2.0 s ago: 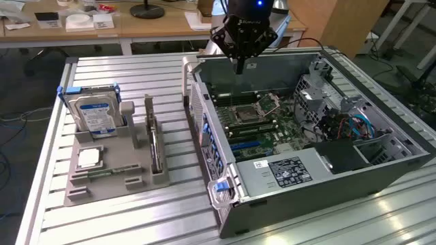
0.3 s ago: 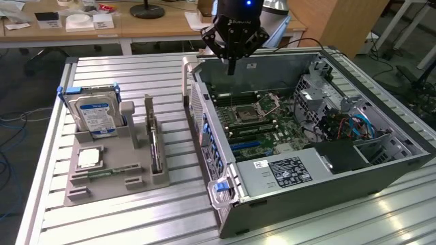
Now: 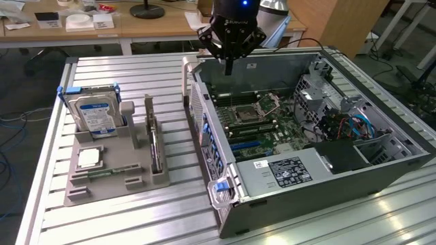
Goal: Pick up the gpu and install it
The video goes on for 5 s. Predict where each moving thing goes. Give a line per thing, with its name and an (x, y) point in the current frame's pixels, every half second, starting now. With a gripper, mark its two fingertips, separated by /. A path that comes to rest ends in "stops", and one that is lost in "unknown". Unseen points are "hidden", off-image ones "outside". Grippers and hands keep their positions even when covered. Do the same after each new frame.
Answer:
gripper: (226, 73)/(226, 73) (222, 73)/(221, 73) (217, 74)/(217, 74) (213, 74)/(213, 74) (210, 74)/(210, 74) (206, 75)/(206, 75) (202, 75)/(202, 75) (198, 75)/(198, 75) (194, 76)/(194, 76) (190, 76)/(190, 76) (187, 76)/(186, 76)

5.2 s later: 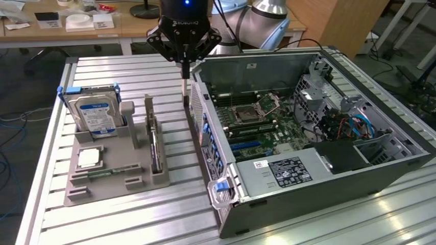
gripper: (185, 76)/(185, 77) (181, 77)/(181, 77) (177, 77)/(176, 77) (172, 78)/(172, 78) (168, 78)/(168, 78) (164, 78)/(164, 78) (160, 79)/(159, 79) (154, 79)/(154, 79) (146, 80)/(146, 80) (143, 80)/(142, 80) (142, 80)/(142, 80)

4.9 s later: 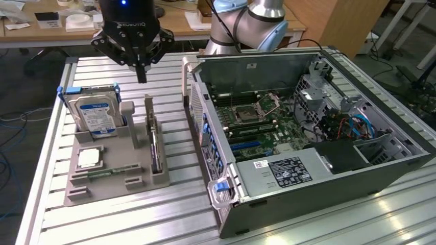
gripper: (143, 80)/(142, 80) (142, 80)/(142, 80) (142, 80)/(142, 80) (147, 80)/(137, 81) (154, 79)/(131, 80) (157, 78)/(127, 80) (159, 79)/(125, 81) (159, 83)/(126, 85) (160, 88)/(126, 90) (160, 91)/(127, 93) (160, 95)/(127, 97)

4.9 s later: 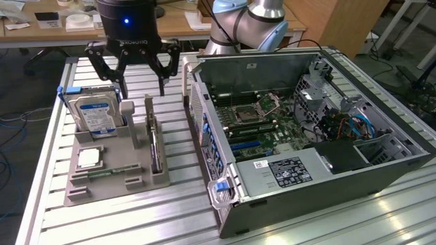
gripper: (160, 94)/(127, 96) (161, 98)/(128, 101) (161, 102)/(128, 104) (161, 104)/(129, 106) (162, 107)/(130, 109) (162, 110)/(130, 113) (162, 114)/(131, 116) (162, 117)/(132, 120) (163, 120)/(133, 123) stops

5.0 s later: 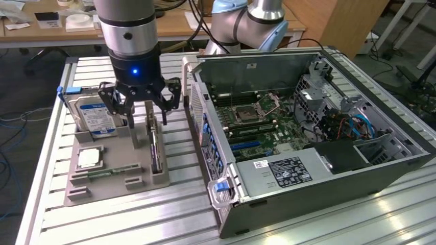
gripper: (163, 123)/(133, 126) (163, 125)/(134, 128) (163, 128)/(134, 131) (164, 131)/(135, 134) (164, 133)/(135, 136) (164, 135)/(136, 138) (164, 135)/(136, 138) (164, 135)/(136, 139) (165, 138)/(137, 142) (165, 140)/(137, 144) (165, 142)/(138, 147)

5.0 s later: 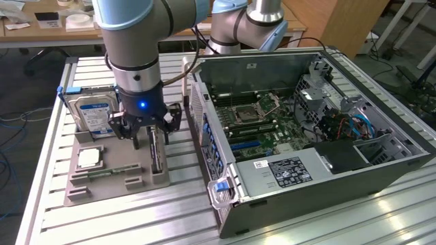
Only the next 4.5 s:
gripper: (165, 142)/(138, 147) (165, 145)/(139, 149) (165, 145)/(139, 150) (165, 146)/(139, 151) (165, 148)/(139, 152) (165, 148)/(139, 152) (165, 148)/(139, 152) (164, 149)/(141, 153) (162, 150)/(143, 153) (160, 150)/(146, 153)

